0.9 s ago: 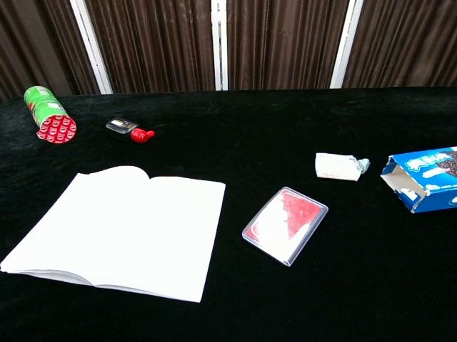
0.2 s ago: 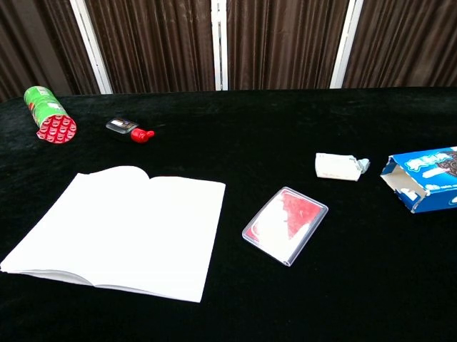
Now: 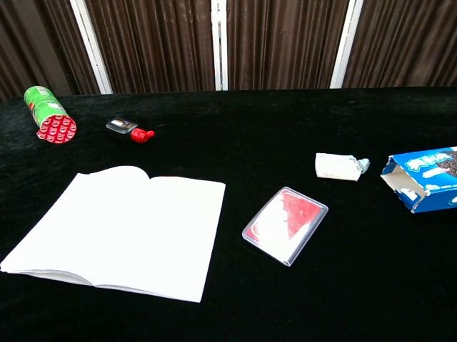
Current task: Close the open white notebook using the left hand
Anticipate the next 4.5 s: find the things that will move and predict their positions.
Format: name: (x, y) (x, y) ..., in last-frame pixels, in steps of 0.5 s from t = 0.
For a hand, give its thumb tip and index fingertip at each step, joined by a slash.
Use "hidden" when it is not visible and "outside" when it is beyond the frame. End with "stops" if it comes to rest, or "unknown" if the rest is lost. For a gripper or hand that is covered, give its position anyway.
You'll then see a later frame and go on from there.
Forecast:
white notebook: (126, 232) (126, 232) (126, 232) (126, 232) (131, 229) (135, 215) (151, 212) (165, 223) (174, 232) (174, 232)
left robot hand: outside (0, 260)/(33, 177) (17, 271)/(61, 190) (30, 281)/(79, 202) (42, 264)/(85, 199) (51, 234)/(93, 174) (94, 215)/(138, 148) (99, 212)/(142, 139) (95, 212)/(136, 136) outside

